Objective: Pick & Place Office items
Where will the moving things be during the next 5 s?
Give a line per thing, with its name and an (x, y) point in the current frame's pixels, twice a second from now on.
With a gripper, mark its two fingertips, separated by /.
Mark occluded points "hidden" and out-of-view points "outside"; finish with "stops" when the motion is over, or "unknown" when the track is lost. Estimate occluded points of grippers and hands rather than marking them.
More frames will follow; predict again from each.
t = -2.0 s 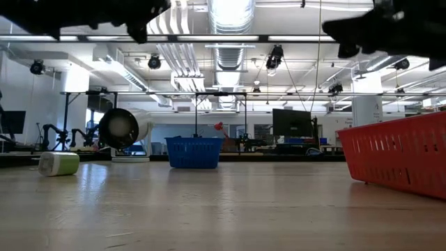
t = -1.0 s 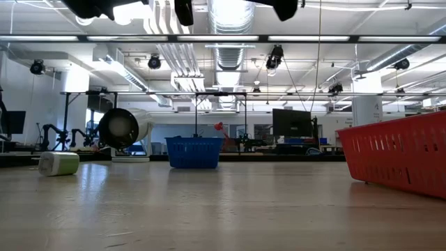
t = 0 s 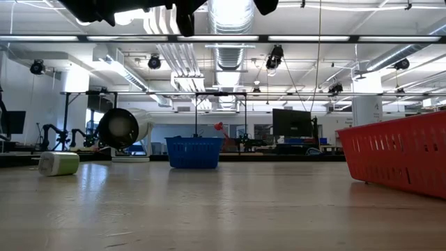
left gripper: outside outside outside outside outside outside outside (160, 21)/(157, 22) (130, 55)/(128, 57) (128, 66)/(126, 68) (128, 66)/(126, 68)

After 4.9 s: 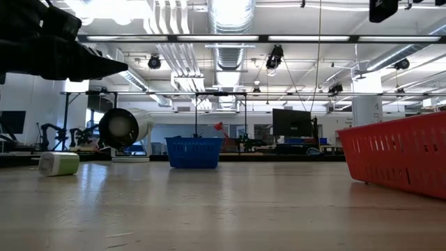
black and white adapter: hidden hidden (384, 10) (384, 10) (365, 7) (350, 28) (358, 52) (360, 82) (370, 102) (366, 113) (368, 116)
right gripper: outside outside (390, 7)/(376, 12) (390, 7)/(376, 12) (371, 4)/(357, 10) (354, 31)/(346, 25) (376, 56)/(358, 48) (385, 88)/(355, 79) (395, 110)/(362, 100) (388, 119)/(357, 109) (391, 121)/(359, 111)

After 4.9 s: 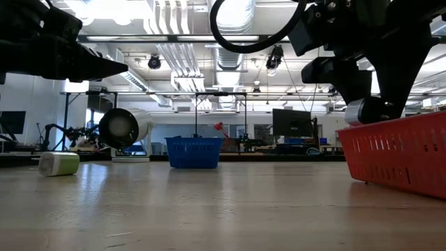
black and white adapter: (367, 114) (369, 123) (372, 132) (373, 138) stops
left gripper: (128, 67)/(126, 69) (128, 67)/(126, 69) (128, 67)/(126, 69) (128, 67)/(126, 69) (129, 62)/(127, 64) (131, 35)/(129, 37) (119, 47)/(119, 49) (86, 105)/(95, 107) (64, 123)/(91, 127) (46, 146)/(85, 150) (42, 162)/(78, 163)
right gripper: (391, 121)/(359, 111) outside outside outside (340, 6)/(347, 13) (342, 17)/(349, 25) (344, 25)/(350, 33) (345, 27)/(351, 35) stops

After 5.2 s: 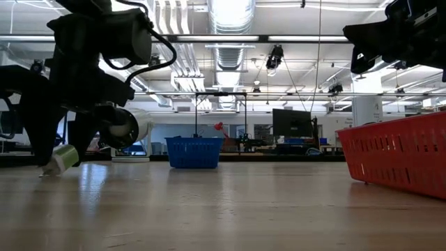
green and white charger: (60, 160) (62, 159) (96, 63) (107, 7) (107, 7) (108, 6) (109, 6) hidden hidden (376, 35) (410, 88)
left gripper: (42, 165)/(75, 166) (44, 165)/(78, 165) (84, 64)/(112, 70) (98, 3)/(118, 10) (98, 3)/(119, 10) (99, 3)/(120, 10) (100, 3)/(121, 10) outside outside (389, 18)/(369, 36) (431, 72)/(404, 89)
right gripper: (343, 29)/(350, 37) (343, 29)/(350, 37) (343, 29)/(350, 37) (343, 29)/(350, 37) (339, 36)/(345, 41) (335, 42)/(339, 46) (332, 47)/(335, 50) stops

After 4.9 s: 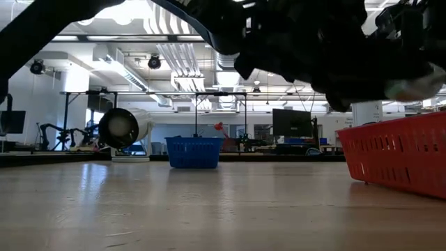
green and white charger: (415, 83) (394, 109) stops
left gripper: (432, 69)/(408, 84) (425, 84)/(390, 108) outside outside (116, 8)/(114, 11) (117, 35)/(115, 38) (117, 63)/(115, 66) (116, 64)/(114, 67) (116, 62)/(114, 65) (116, 56)/(114, 59) (115, 50)/(113, 53)
right gripper: (330, 49)/(332, 52) (330, 49)/(332, 52) (329, 50)/(332, 53) (329, 50)/(332, 53) (332, 44)/(335, 47) (339, 48)/(342, 51) (345, 54)/(348, 57) (345, 53)/(348, 56) (341, 56)/(344, 59) (332, 66)/(335, 69) (323, 76)/(326, 79)

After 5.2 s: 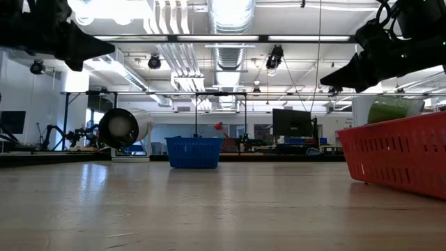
left gripper: (115, 47)/(113, 50) (126, 57)/(124, 59) (132, 66)/(130, 68) (136, 75)/(133, 78) (158, 96)/(155, 98) (159, 70)/(156, 73) (166, 74)/(163, 77) (159, 82)/(156, 85) (150, 86)/(148, 89) (150, 85)/(148, 88) (148, 89)/(146, 91)
right gripper: (320, 80)/(322, 83) (318, 89)/(321, 91) (315, 110)/(318, 112) (310, 114)/(313, 116) (305, 107)/(307, 110) (306, 109)/(308, 111) (304, 106)/(306, 108) (352, 115)/(352, 116) (403, 131)/(392, 130) (394, 153)/(369, 151) (369, 160)/(357, 158)

